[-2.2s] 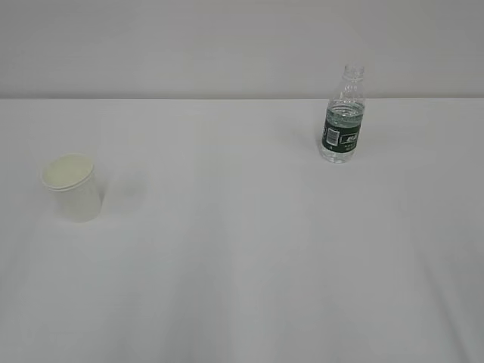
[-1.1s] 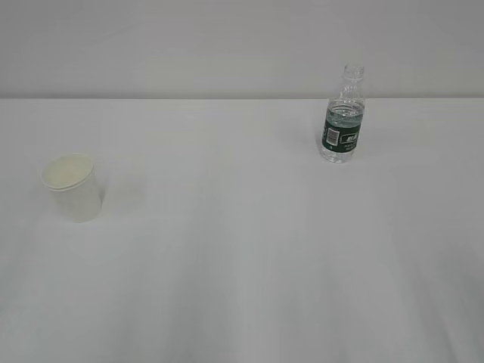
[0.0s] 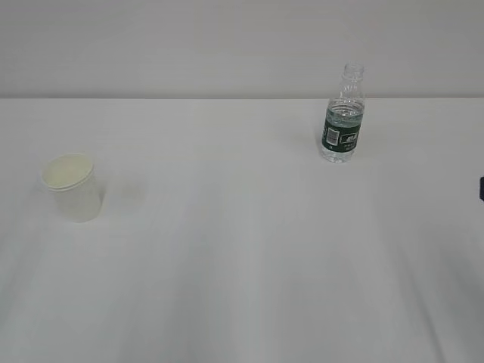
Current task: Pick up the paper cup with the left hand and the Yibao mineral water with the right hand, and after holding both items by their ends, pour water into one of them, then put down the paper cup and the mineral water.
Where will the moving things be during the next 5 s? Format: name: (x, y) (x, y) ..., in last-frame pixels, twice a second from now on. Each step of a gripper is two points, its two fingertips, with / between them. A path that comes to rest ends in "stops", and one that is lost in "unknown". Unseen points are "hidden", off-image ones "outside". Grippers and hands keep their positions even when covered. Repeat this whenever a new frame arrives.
robot's left gripper: outside outside outside outside outside outside outside outside outside/(31, 157) outside/(23, 183) outside/(10, 215)
robot's right gripper: outside (445, 182)/outside (438, 147)/outside (431, 138)/(482, 122) (437, 157)/outside (410, 180)/(457, 169) (401, 176)/(447, 166) (400, 190)/(445, 182) (399, 179)/(445, 172) stops

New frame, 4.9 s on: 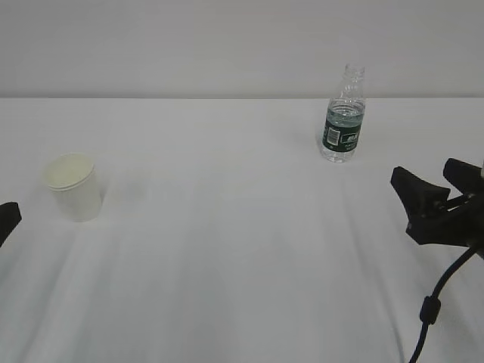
robot's left gripper: outside/(10, 209) outside/(24, 222) (3, 251)/(49, 255) (11, 237)/(53, 240) (15, 223)/(57, 226) stops
robot's right gripper: (399, 177)/(444, 169) (399, 177)/(444, 169) (396, 170)/(441, 161) (395, 168)/(441, 159) (385, 179)/(428, 170) (371, 177)/(413, 169) (362, 175)/(402, 167) (354, 181)/(393, 173) (351, 180)/(394, 172) (358, 176)/(399, 171) (356, 176)/(401, 170)

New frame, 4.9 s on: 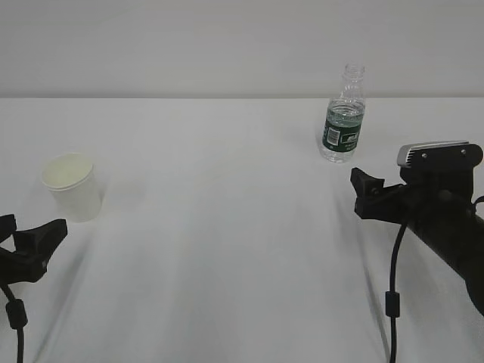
robot's right gripper: (357, 176)/(400, 170) (353, 162)/(398, 157) (349, 145)/(394, 140) (340, 158)/(383, 154) (334, 151)/(376, 147) (329, 146)/(369, 142) (325, 146)/(364, 142) (334, 147)/(374, 144) (329, 145)/(366, 142) stops

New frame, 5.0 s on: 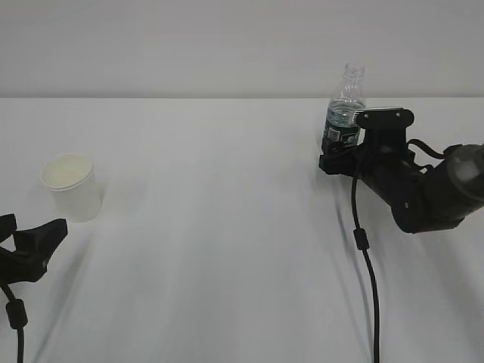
robot's right gripper: (329, 144)/(366, 142) (326, 134)/(363, 131) (325, 132)/(362, 129) (322, 138)/(358, 134) (327, 136)/(363, 133) (324, 132)/(359, 129) (323, 130)/(357, 127) (324, 133)/(357, 131) (326, 133)/(354, 130) (327, 129)/(355, 126) (327, 129)/(355, 126)

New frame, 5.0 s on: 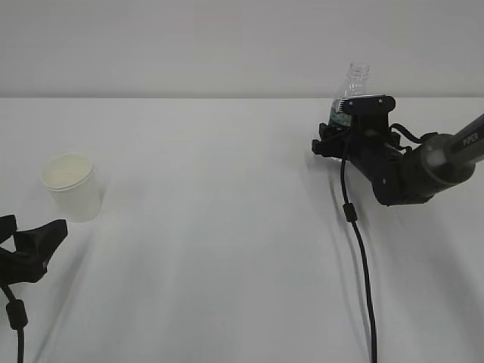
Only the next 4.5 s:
clear water bottle with green label: (348, 115) (348, 115) (347, 115) (348, 106) (348, 94) (352, 88) (358, 83) (365, 79) (376, 76) (386, 73)
robot's left gripper: (18, 224)/(59, 228) (18, 224)/(59, 228) (18, 224)/(59, 228) (18, 224)/(59, 228) (18, 224)/(59, 228) (21, 235)/(62, 239) stops
robot's right gripper: (327, 129)/(355, 126) (328, 130)/(352, 127) (325, 131)/(349, 127) (325, 127)/(349, 123) (326, 116)/(351, 112) (329, 104)/(354, 99) (331, 91)/(357, 87) (340, 95)/(368, 90) (350, 96)/(379, 91) (354, 97)/(384, 92)

